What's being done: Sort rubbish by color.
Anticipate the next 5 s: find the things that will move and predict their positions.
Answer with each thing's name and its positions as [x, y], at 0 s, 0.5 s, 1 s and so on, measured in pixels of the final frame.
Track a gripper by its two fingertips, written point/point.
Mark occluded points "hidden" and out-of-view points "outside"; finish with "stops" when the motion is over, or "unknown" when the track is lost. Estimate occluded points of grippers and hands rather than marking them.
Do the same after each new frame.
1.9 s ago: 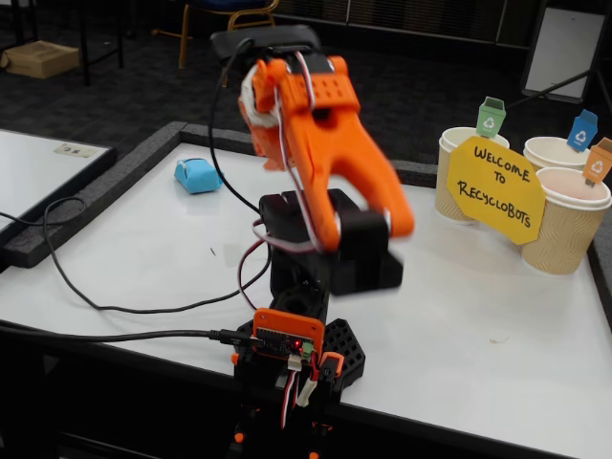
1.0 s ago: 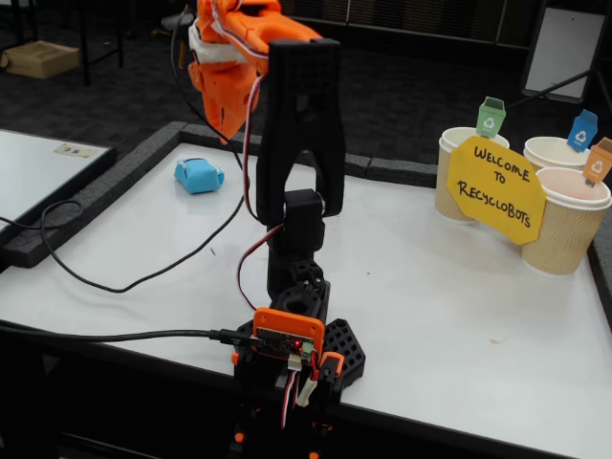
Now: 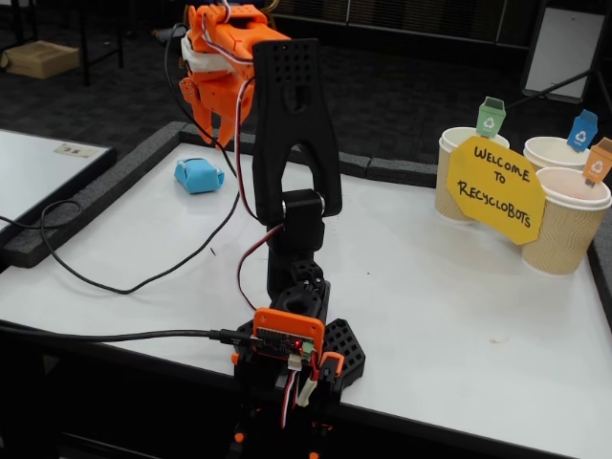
crumpled blue paper: [199, 175] [199, 175] [199, 175] [198, 174] [198, 174] [198, 174] [198, 174] [205, 171] [211, 169] [217, 161] [232, 130]
gripper: [220, 147]/[219, 147] [211, 160]/[185, 154] [206, 159]/[179, 156] [208, 176]/[182, 176] [221, 154]/[194, 154] [219, 142]/[192, 144] [224, 160]/[198, 161] [224, 169]/[201, 170] [222, 168]/[218, 168] [226, 165]/[221, 165] [242, 122]/[237, 122]

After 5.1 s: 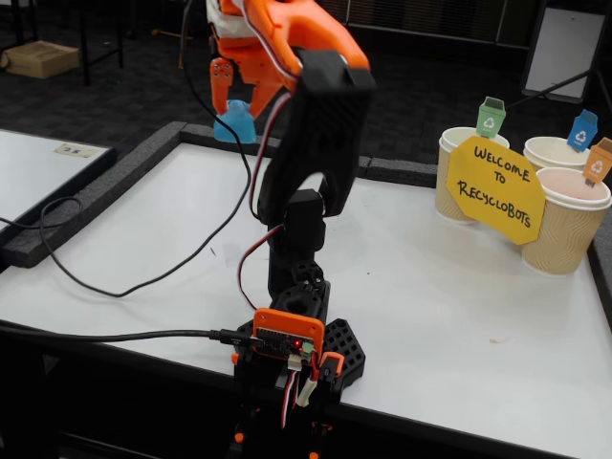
crumpled blue paper: [235, 122] [290, 121] [344, 119] [392, 118] [419, 113] [431, 104] [442, 95] [461, 99] [479, 111] [514, 103] [562, 105]
gripper: [247, 122]/[242, 121] [279, 140]/[273, 139] [345, 139]/[340, 137] [397, 122]/[394, 117] [414, 136]/[413, 130] [408, 126]/[407, 120] [423, 114]/[424, 108] [443, 108]/[445, 102] [463, 122]/[465, 116] [497, 113]/[499, 108] [549, 111]/[551, 106]

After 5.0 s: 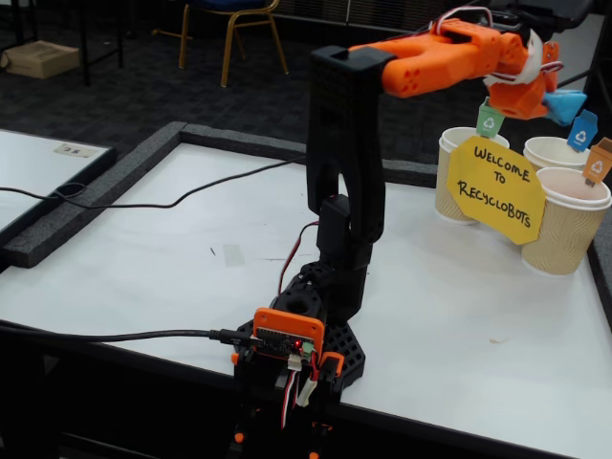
crumpled blue paper: [562, 105] [572, 112] [581, 118] [565, 139] [558, 148] stops
gripper: [549, 111]/[551, 106] [569, 120]/[571, 116] [570, 124]/[572, 118] [570, 124]/[576, 110] [570, 125]/[576, 110] [553, 121]/[553, 121] [487, 100]/[487, 100] [411, 112]/[411, 112] [291, 122]/[291, 122] [246, 136]/[246, 136] [247, 129]/[247, 129]

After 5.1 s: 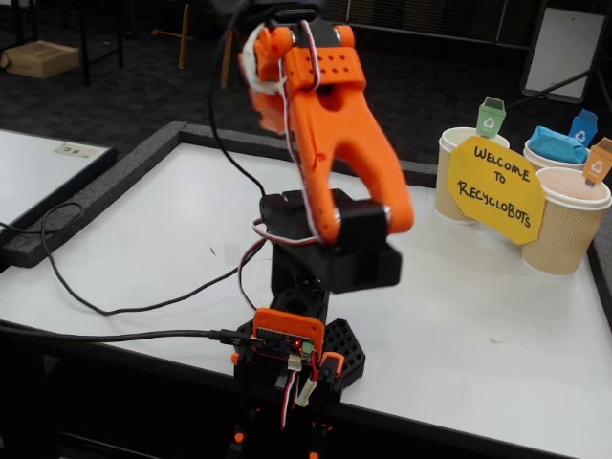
gripper: [262, 126]/[262, 126] [355, 125]/[355, 125] [456, 161]/[456, 161] [467, 169]/[467, 169] [386, 162]/[386, 162] [338, 163]/[338, 163] [355, 207]/[355, 207] [366, 242]/[366, 242] [365, 253]/[365, 253] stops

